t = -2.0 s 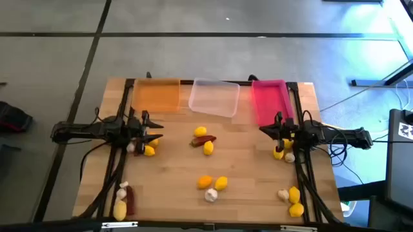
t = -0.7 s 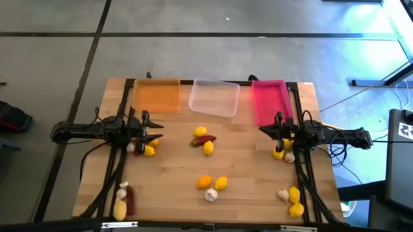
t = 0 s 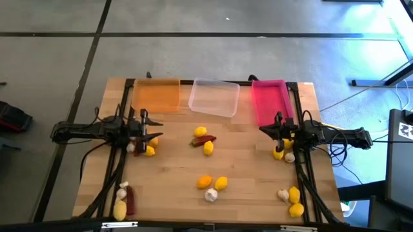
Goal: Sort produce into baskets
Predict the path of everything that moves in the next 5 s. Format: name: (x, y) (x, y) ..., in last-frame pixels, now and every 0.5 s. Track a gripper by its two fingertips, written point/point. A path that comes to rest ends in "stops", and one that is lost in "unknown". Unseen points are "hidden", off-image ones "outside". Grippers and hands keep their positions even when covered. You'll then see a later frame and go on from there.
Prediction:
robot's left gripper: (163, 126)/(163, 133) (157, 119)/(157, 127) (160, 121)/(159, 128) (159, 116)/(158, 122) (162, 114)/(162, 121) (172, 120)/(172, 125) (180, 126)/(181, 132) (187, 134)/(189, 139) (190, 140)/(193, 145) (194, 141)/(196, 146) (194, 141)/(196, 146)
robot's right gripper: (260, 128)/(260, 128) (261, 120)/(262, 120) (262, 119)/(262, 119) (258, 121)/(258, 120) (250, 121)/(251, 121) (231, 122)/(232, 121) (224, 134)/(224, 128) (219, 136)/(218, 130) (216, 141)/(215, 135) (216, 139)/(215, 133) (215, 138)/(215, 136)

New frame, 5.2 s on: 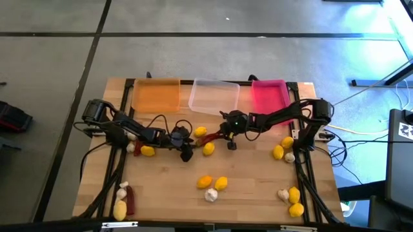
dark red sweet potato: (208, 139) (213, 122) (217, 105) (219, 96) (223, 98) (228, 98) stops
robot's left gripper: (194, 142)/(197, 147) (195, 140)/(197, 145) (194, 127)/(197, 132) (193, 118)/(196, 124) (193, 117)/(196, 123) (194, 123)/(198, 131) (194, 122)/(198, 131) (196, 126)/(200, 135) (197, 128)/(200, 137) (198, 125)/(201, 132) (198, 126)/(200, 130)
robot's right gripper: (216, 137)/(216, 135) (223, 122)/(223, 119) (230, 100)/(231, 98) (228, 100)/(229, 98) (226, 103)/(229, 97) (224, 116)/(225, 107) (221, 126)/(222, 117) stops

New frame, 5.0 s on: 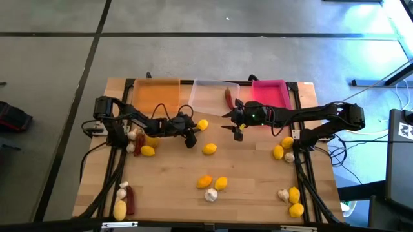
yellow lemon: (202, 125) (194, 113) (181, 100) (171, 92) (171, 96) stops
robot's left gripper: (198, 126)/(200, 130) (196, 122)/(197, 125) (175, 100)/(178, 103) (167, 95)/(170, 97) (166, 96)/(171, 99) (180, 102)/(184, 107) (190, 122)/(192, 129) (200, 134)/(201, 141) (206, 142)/(207, 149) (207, 143)/(208, 152) (206, 146)/(207, 154)

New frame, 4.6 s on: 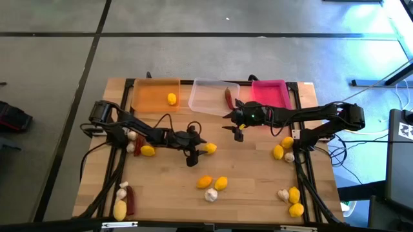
yellow lemon: (209, 149) (210, 148) (211, 147) (205, 138) (190, 116) (174, 98) (164, 96) (163, 100) stops
robot's left gripper: (207, 143)/(207, 152) (207, 146)/(208, 154) (208, 147)/(208, 152) (206, 142)/(206, 147) (188, 118)/(191, 123) (167, 99)/(171, 102) (156, 96)/(161, 99) (156, 99)/(162, 102) (171, 107)/(175, 112) (174, 119)/(177, 126) (163, 128)/(170, 134)
robot's right gripper: (223, 127)/(223, 118) (223, 127)/(224, 118) (223, 126)/(224, 118) (225, 124)/(226, 116) (230, 122)/(232, 114) (229, 119)/(231, 111) stops

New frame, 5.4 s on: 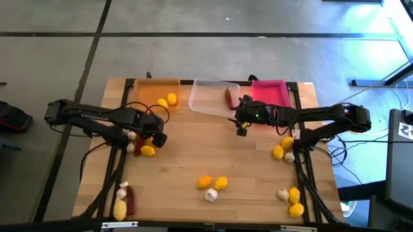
orange citrus fruit: (152, 139) (152, 139) hidden hidden (157, 131) (157, 130) (157, 130) (157, 130) (157, 130) (158, 130) (158, 118)
robot's left gripper: (151, 136)/(159, 141) (146, 138)/(156, 142) (150, 134)/(158, 138) (151, 132)/(156, 138) (154, 130)/(158, 134) (157, 126)/(160, 129) (156, 123)/(162, 130) (153, 123)/(159, 131) (154, 127)/(160, 135) (154, 127)/(160, 134) (159, 124)/(163, 130)

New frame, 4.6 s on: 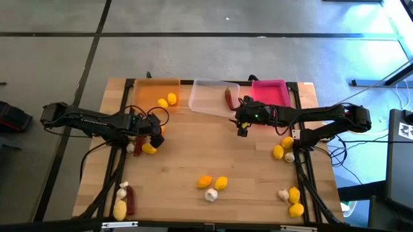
orange citrus fruit: (158, 130) (158, 116) (157, 100) (148, 93) hidden hidden hidden hidden (145, 100) stops
robot's left gripper: (155, 128)/(160, 134) (160, 121)/(165, 127) (152, 98)/(159, 103) (142, 92)/(150, 95) (139, 93)/(147, 96) (138, 94)/(147, 98) (139, 95)/(149, 100) (155, 97)/(163, 104) (165, 111)/(170, 120) (169, 124)/(171, 135) (157, 137)/(160, 147)

